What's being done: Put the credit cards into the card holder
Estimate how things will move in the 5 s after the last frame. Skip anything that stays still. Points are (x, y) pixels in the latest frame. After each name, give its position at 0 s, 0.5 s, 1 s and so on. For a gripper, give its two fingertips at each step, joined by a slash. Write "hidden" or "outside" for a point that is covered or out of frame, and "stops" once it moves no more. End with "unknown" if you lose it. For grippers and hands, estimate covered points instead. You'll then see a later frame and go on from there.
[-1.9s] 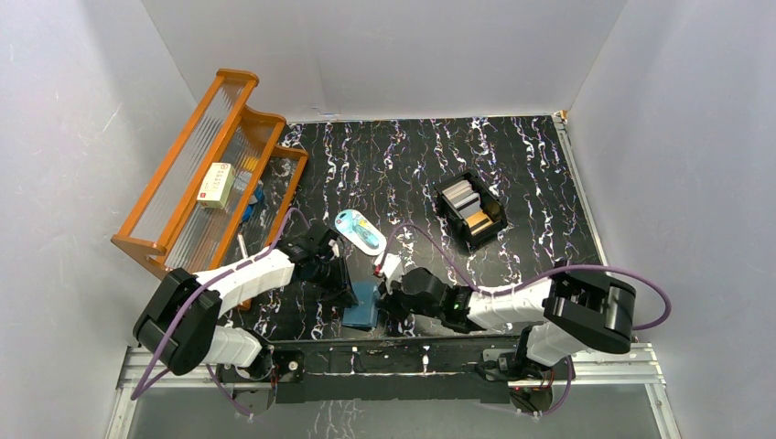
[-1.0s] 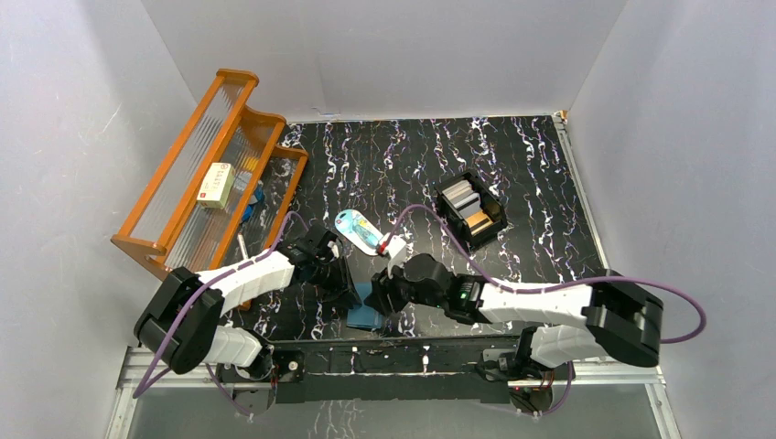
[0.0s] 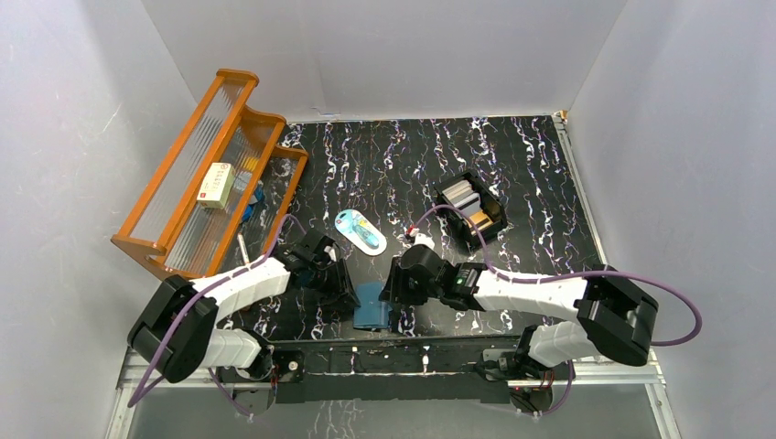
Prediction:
robot's left gripper: (348, 308)/(359, 303) (358, 294)/(363, 292) (365, 295)/(369, 293) (364, 295)/(369, 293) (364, 295)/(369, 293) (360, 297)/(367, 293) (346, 307)/(356, 303) (355, 313)/(362, 310) (357, 315)/(363, 312) (359, 312)/(364, 308) (360, 306)/(366, 303)

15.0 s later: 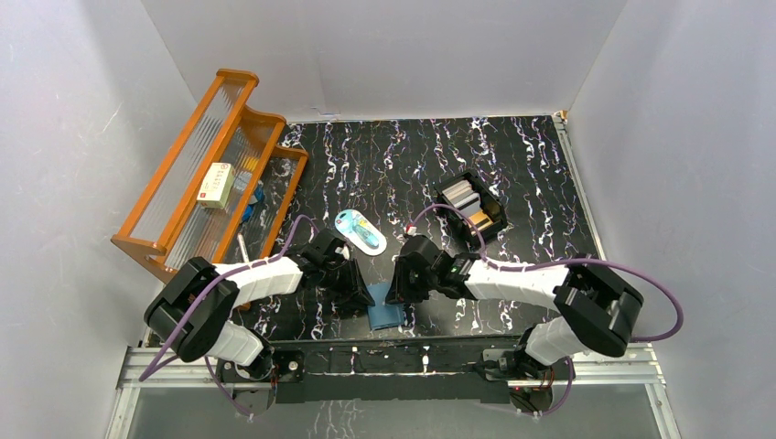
robot's right gripper: (387, 299)/(392, 300) (382, 299)/(387, 300) (383, 300)/(387, 300) (384, 303)/(389, 304) (389, 300)/(395, 300) (397, 294)/(404, 294) (403, 298)/(409, 300) stops

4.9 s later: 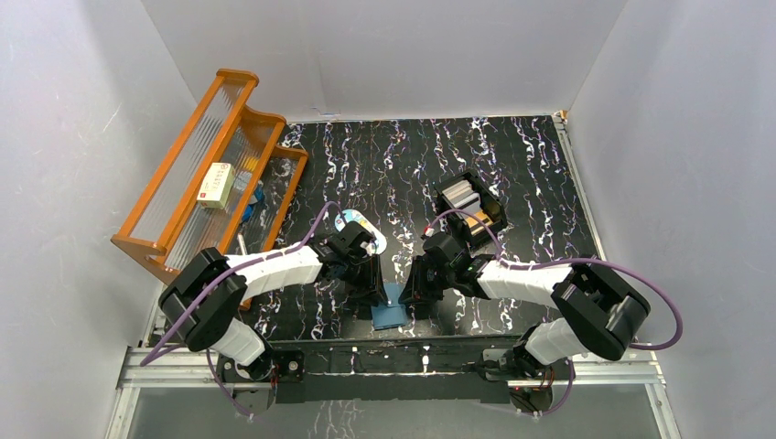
blue card holder: (389, 306) (389, 306) (389, 306) (389, 306) (389, 306) (389, 306) (386, 306) (382, 306) (382, 296) (383, 283) (384, 277)
robot's left gripper: (378, 303)/(387, 301) (378, 303)/(384, 302) (378, 303)/(385, 302) (378, 303)/(385, 301) (378, 303)/(385, 301) (378, 303)/(384, 302) (376, 296)/(382, 295) (354, 290)/(359, 287) (349, 294)/(355, 292) (352, 288)/(357, 286) (332, 225)/(363, 213)
robot's right gripper: (400, 299)/(404, 300) (400, 299)/(405, 300) (399, 285)/(406, 287) (393, 297)/(397, 297) (391, 298)/(395, 299) (389, 300)/(392, 300) (385, 300)/(387, 300) (382, 302)/(384, 301) (380, 302)/(382, 301) (383, 273)/(386, 272) (380, 242)/(406, 234)

